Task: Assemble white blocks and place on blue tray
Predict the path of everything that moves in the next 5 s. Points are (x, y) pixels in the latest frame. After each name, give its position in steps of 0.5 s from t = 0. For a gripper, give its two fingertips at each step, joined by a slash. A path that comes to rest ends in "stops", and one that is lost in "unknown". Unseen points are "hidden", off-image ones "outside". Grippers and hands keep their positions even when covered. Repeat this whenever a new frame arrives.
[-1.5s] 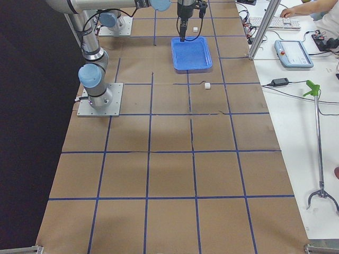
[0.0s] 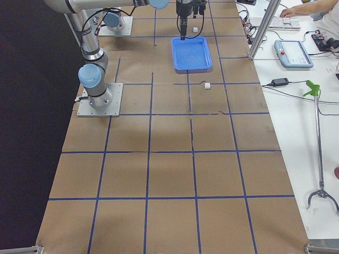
white block: (195, 30) hidden hidden hidden hidden (193, 43) (191, 48) (189, 52) stops
left gripper: (183, 40)/(183, 35) (183, 41)/(192, 40) (184, 42)/(201, 46) (190, 54)/(206, 56) (196, 66)/(210, 67) (201, 77)/(213, 77) (201, 81)/(213, 81) (201, 85)/(213, 85) (202, 85)/(213, 85) (204, 86)/(211, 86) (204, 80)/(210, 80)
right gripper: outside outside outside outside outside (189, 43)/(196, 42) (186, 48)/(196, 46) (183, 52)/(196, 50) outside outside outside

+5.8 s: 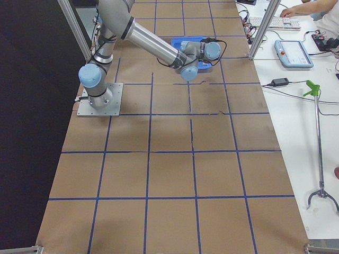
left gripper: (202, 58)/(208, 58) (196, 57)/(202, 57) (191, 56)/(197, 56) (188, 55)/(194, 55) (186, 54)/(192, 54) stops

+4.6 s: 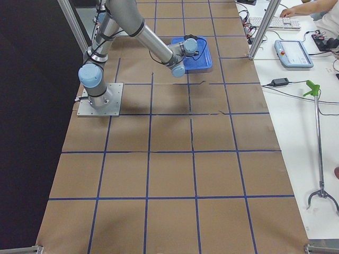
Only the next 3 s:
left gripper: (185, 55)/(191, 55) (185, 54)/(192, 54) (185, 52)/(193, 53) (184, 47)/(193, 52) (184, 42)/(193, 51) (183, 38)/(190, 49) (181, 37)/(181, 44)

